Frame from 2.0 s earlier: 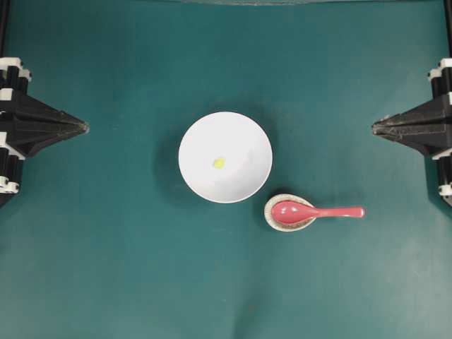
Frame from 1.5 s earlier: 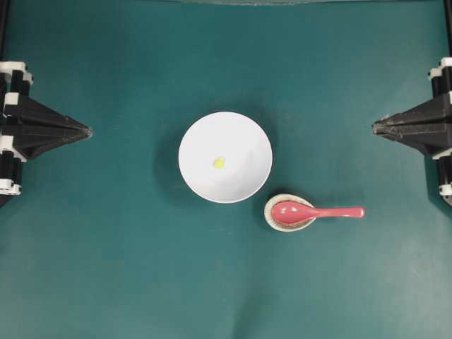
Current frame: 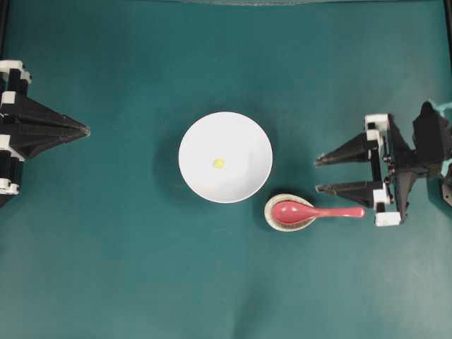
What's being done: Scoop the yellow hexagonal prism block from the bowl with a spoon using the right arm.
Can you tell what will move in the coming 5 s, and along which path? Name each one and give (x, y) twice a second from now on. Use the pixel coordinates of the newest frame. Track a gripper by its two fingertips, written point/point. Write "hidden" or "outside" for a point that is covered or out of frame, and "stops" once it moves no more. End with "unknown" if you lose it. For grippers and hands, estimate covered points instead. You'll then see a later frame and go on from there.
red ceramic spoon: (312, 213) (312, 213) (312, 213) (312, 213) (312, 213) (312, 213) (312, 207) (312, 195) (304, 168) (288, 146) (271, 146)
robot's right gripper: (325, 197)/(321, 154) (328, 218)/(324, 177) (329, 226)/(326, 187) (328, 229)/(326, 191) (329, 229)/(327, 192) (329, 225)/(327, 195) (329, 222)/(328, 198) (333, 211)/(331, 185) (319, 178)/(319, 152) (301, 151)/(304, 125) (275, 151)/(279, 128)

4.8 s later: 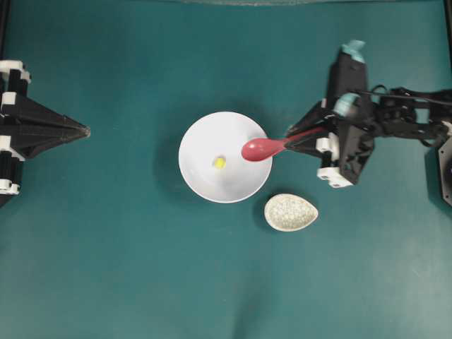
red ceramic spoon: (278, 145) (262, 148) (258, 150) (255, 151) (248, 151) (235, 145) (227, 139) (233, 136) (254, 149) (259, 150) (298, 180)
yellow hexagonal block: (219, 163) (219, 163) (219, 163) (218, 163) (215, 163) (217, 165) (224, 165) (231, 164) stops
robot's right gripper: (287, 151)/(291, 128) (266, 156)/(270, 134) (263, 157)/(267, 135) (263, 159)/(268, 138) (252, 154)/(257, 133) (235, 149)/(241, 128) (231, 144)/(237, 123) (237, 136)/(243, 114) (259, 148)/(264, 131) (262, 148)/(266, 131) (308, 175)/(309, 157)

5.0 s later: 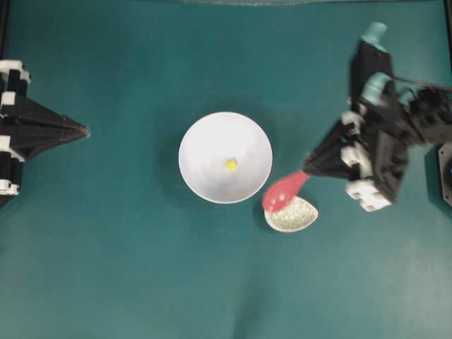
red ceramic spoon: (298, 180) (315, 188) (311, 193) (310, 195) (308, 206) (307, 218) (309, 213) stops
robot's right gripper: (308, 175)/(309, 157) (323, 186)/(325, 169) (317, 191)/(320, 175) (313, 199)/(319, 171) (315, 202)/(318, 166) (317, 202)/(317, 163) (316, 207)/(313, 167) (321, 216)/(317, 177) (323, 223)/(321, 184) (329, 231)/(326, 193) (329, 231)/(327, 193)

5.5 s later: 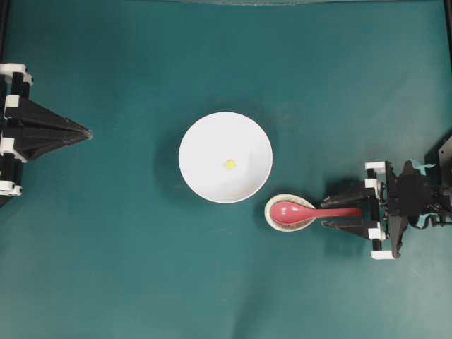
red ceramic spoon: (311, 213) (311, 213) (317, 200) (309, 174) (292, 154) (271, 149) (261, 150) (258, 151) (257, 153) (257, 156) (256, 159)
robot's right gripper: (330, 230)/(328, 195) (330, 225)/(328, 200) (340, 215)/(338, 189) (329, 180)/(330, 154) (309, 163)/(309, 137) (288, 154)/(289, 129) (269, 157)/(271, 135) (274, 153)/(277, 131) (268, 157)/(270, 134) (268, 163)/(269, 141) (265, 164)/(267, 142)

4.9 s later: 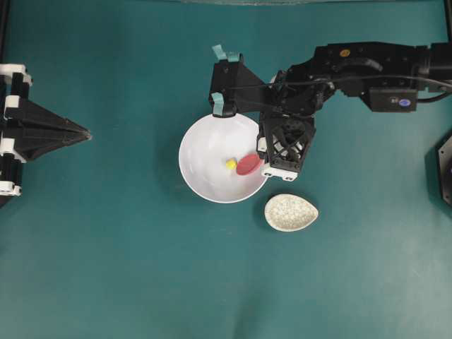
red ceramic spoon: (258, 160) (249, 157) (240, 156) (229, 153) (222, 149) (220, 148) stops
yellow hexagonal block: (231, 164) (223, 161) (213, 158) (202, 153) (196, 151) (194, 150) (193, 148) stops
robot's right gripper: (266, 165)/(268, 142) (255, 162)/(257, 140) (245, 162)/(246, 139) (233, 156)/(235, 134) (226, 153)/(229, 130) (222, 150)/(225, 127) (221, 150)/(224, 127) (224, 149)/(227, 125) (226, 148)/(229, 124) (227, 148)/(230, 124) (226, 155)/(229, 131)

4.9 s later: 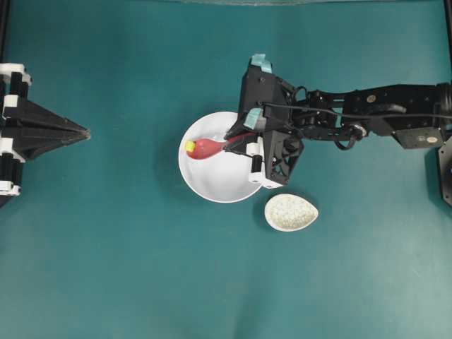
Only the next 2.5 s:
red ceramic spoon: (220, 145) (222, 144) (229, 143) (236, 141) stops
yellow hexagonal block: (190, 146) (190, 143) (195, 141) (201, 138) (196, 141) (196, 141)
robot's right gripper: (226, 154)/(229, 130) (231, 154)/(234, 129) (246, 153)/(249, 126) (254, 155)/(255, 126) stops

